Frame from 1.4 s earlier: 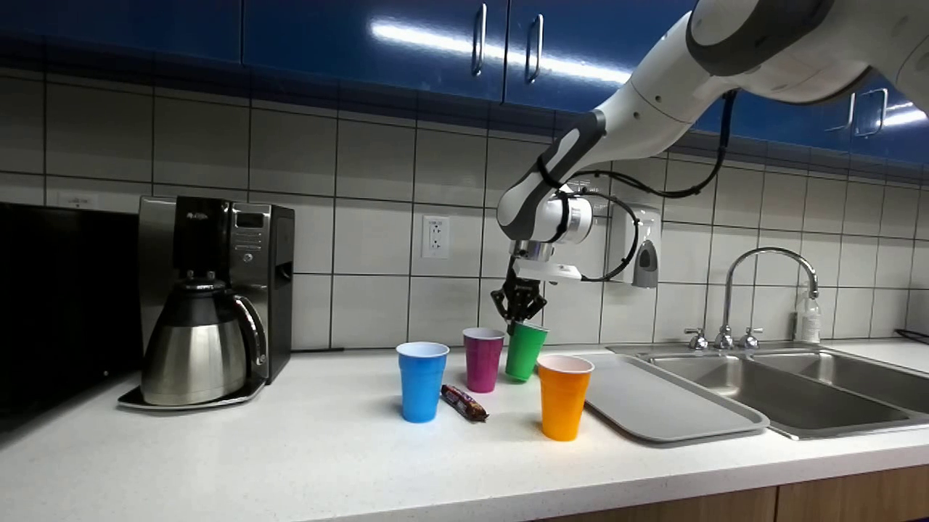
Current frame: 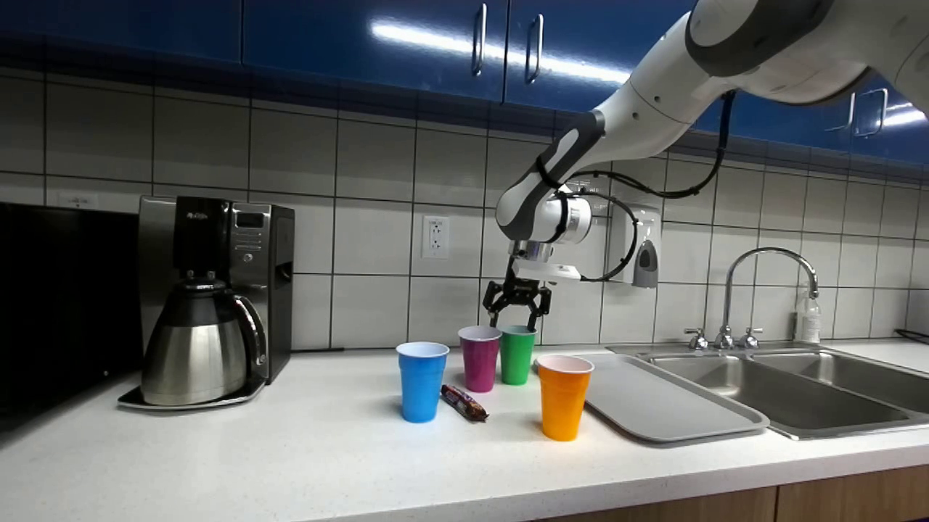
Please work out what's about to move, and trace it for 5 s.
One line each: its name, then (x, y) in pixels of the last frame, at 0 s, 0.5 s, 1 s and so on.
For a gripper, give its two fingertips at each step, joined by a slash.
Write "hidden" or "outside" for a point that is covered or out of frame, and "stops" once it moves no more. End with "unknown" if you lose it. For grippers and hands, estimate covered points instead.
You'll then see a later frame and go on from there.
gripper: (529, 330)/(495, 329) (529, 327)/(495, 326) (529, 324)/(495, 323) (528, 317)/(495, 316) (529, 310)/(496, 308) (533, 306)/(500, 304) (540, 303)/(506, 301) (549, 295)/(515, 291) (557, 293)/(523, 288) (568, 292)/(533, 287) (583, 288)/(547, 282)

